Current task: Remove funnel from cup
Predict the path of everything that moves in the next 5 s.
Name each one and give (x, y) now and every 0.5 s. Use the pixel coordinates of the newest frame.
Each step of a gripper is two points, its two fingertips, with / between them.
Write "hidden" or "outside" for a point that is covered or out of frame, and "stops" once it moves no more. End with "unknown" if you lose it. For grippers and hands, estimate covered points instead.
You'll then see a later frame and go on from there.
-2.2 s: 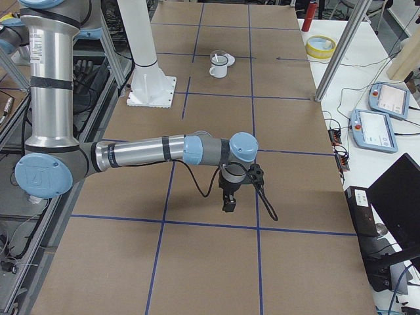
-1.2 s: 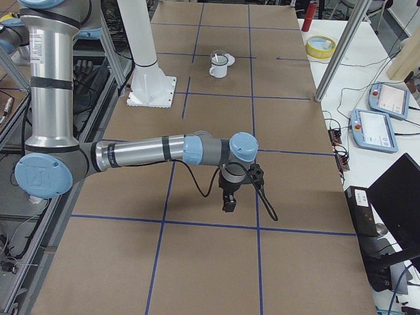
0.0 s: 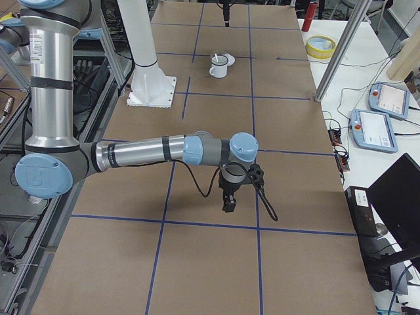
clear glass funnel: (219, 57) (219, 57) (219, 57) (219, 57) (226, 47) (235, 34) (244, 21) (251, 31) (258, 45) (264, 56) (264, 57)
robot's left gripper: (227, 23)/(226, 30) (222, 46)/(222, 55) (222, 58)/(221, 67) (223, 62)/(222, 68) (221, 63)/(221, 64) (227, 44)/(227, 44) (245, 20)/(245, 20) (266, 17)/(267, 17) (271, 35)/(272, 34) (266, 51)/(266, 51) (267, 54)/(267, 54)

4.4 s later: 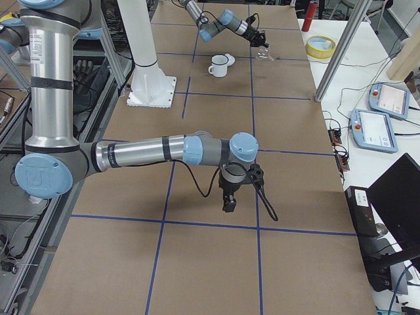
robot's left gripper: (267, 49)/(267, 48) (266, 54)/(267, 54) (268, 54)/(268, 53) (264, 56)/(271, 52) (255, 55)/(264, 53) (241, 48)/(248, 51) (231, 45)/(234, 50) (229, 50)/(231, 56) (225, 54)/(227, 60) stops

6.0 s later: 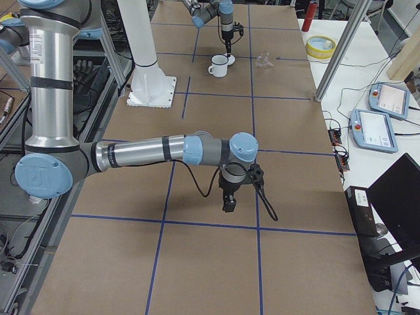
white lid with knob: (227, 60) (230, 51) (234, 43) (227, 48) (221, 54) (220, 56) stops
robot's left gripper: (227, 56)/(228, 59) (235, 43)/(236, 46) (237, 35)/(238, 38) (227, 46)/(228, 49) (220, 52)/(222, 55) (220, 53)/(222, 56) (220, 53)/(222, 56) (220, 53)/(222, 56) (220, 53)/(221, 56) (219, 48)/(223, 56) (231, 36)/(233, 44)

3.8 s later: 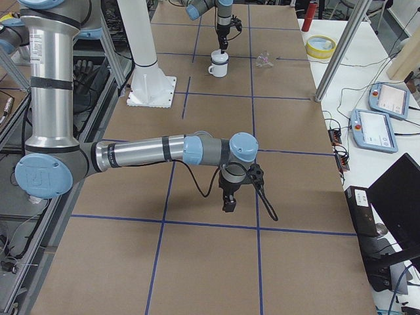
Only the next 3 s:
robot's left gripper: (220, 53)/(222, 56) (219, 50)/(222, 57) (223, 43)/(227, 50) (244, 26)/(245, 34) (255, 3)/(254, 11) outside/(246, 4) outside/(241, 4)

